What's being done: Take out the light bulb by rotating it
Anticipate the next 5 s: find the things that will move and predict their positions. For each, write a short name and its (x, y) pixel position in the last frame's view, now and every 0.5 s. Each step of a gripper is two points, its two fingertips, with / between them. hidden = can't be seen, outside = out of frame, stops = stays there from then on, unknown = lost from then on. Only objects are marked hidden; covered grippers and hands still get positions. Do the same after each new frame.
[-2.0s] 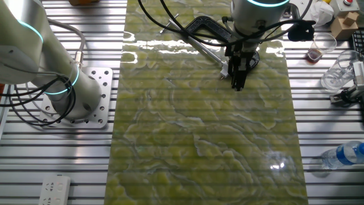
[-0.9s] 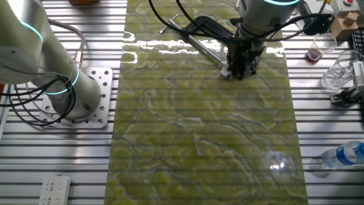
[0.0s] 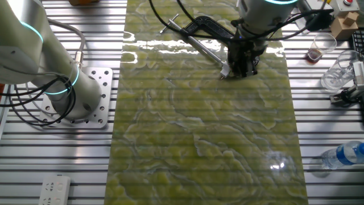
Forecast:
gripper: (234, 75)/(234, 75) (236, 74)/(236, 74) (235, 74)/(235, 74) (235, 74)/(235, 74) (236, 57)/(236, 57) (233, 44)/(238, 51) (232, 46)/(239, 55) (233, 46)/(238, 56) stops

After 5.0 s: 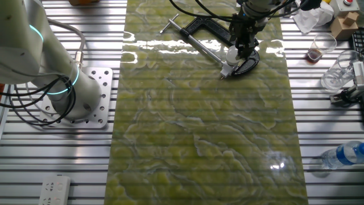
gripper: (233, 45)/(237, 58) (232, 45)/(237, 58) (232, 46)/(237, 58) (231, 48)/(236, 63) (231, 49)/(236, 64) (231, 51)/(236, 66) (232, 51)/(236, 66) (232, 53)/(235, 65) stops

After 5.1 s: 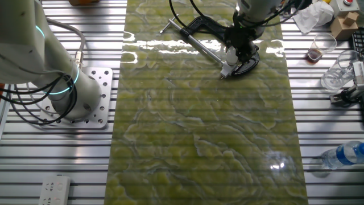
gripper: (229, 54)/(237, 64) (228, 55)/(238, 63) (227, 56)/(239, 62) (227, 56)/(239, 62) (227, 53)/(241, 62) (229, 50)/(241, 63) (231, 46)/(239, 65) (232, 50)/(237, 65) (232, 52)/(236, 66) stops

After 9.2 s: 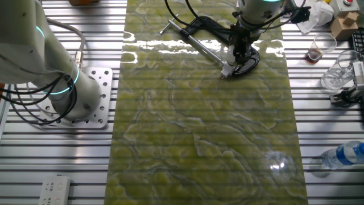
gripper: (232, 54)/(236, 65) (230, 54)/(237, 64) (229, 55)/(238, 63) (227, 56)/(239, 62) (227, 57)/(239, 61) (227, 58)/(240, 60) (227, 57)/(240, 60) (226, 55)/(242, 61) (226, 51)/(244, 64) (229, 49)/(241, 67) (232, 51)/(237, 66)

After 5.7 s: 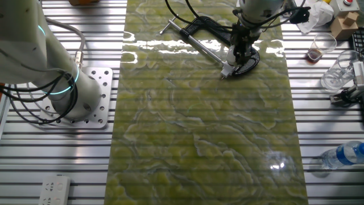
gripper: (233, 52)/(237, 66) (233, 54)/(237, 65) (231, 54)/(238, 64) (229, 55)/(240, 63) (228, 56)/(240, 61) (227, 57)/(240, 60) (227, 57)/(240, 60) (226, 55)/(244, 61) stops

